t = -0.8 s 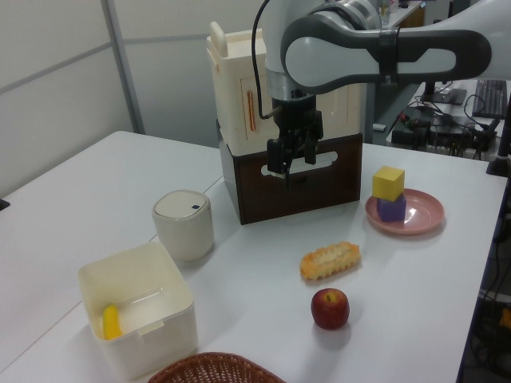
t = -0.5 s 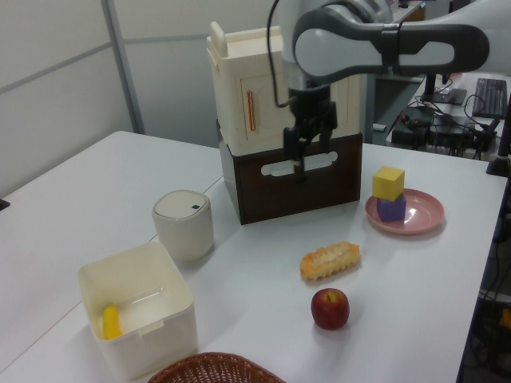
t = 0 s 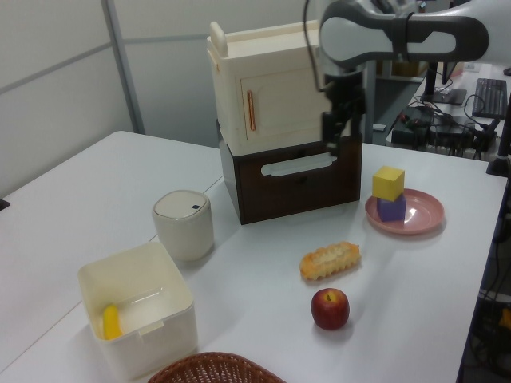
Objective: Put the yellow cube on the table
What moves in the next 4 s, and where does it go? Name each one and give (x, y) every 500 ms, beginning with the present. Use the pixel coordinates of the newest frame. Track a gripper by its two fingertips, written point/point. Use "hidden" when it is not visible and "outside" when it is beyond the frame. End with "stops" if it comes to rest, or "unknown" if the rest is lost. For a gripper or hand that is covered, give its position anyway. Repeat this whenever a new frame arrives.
yellow cube: (388, 184) (388, 184) (388, 184) (386, 185) (380, 181) (339, 197) (299, 228) (283, 264) (284, 277)
gripper: (354, 137)/(335, 156) (391, 134)/(372, 150) (392, 161)/(377, 177) (396, 177)/(384, 190) (388, 175)/(381, 186) (356, 185)/(347, 195) (302, 222)/(291, 235) (289, 227)/(271, 250) (283, 211)/(264, 233)

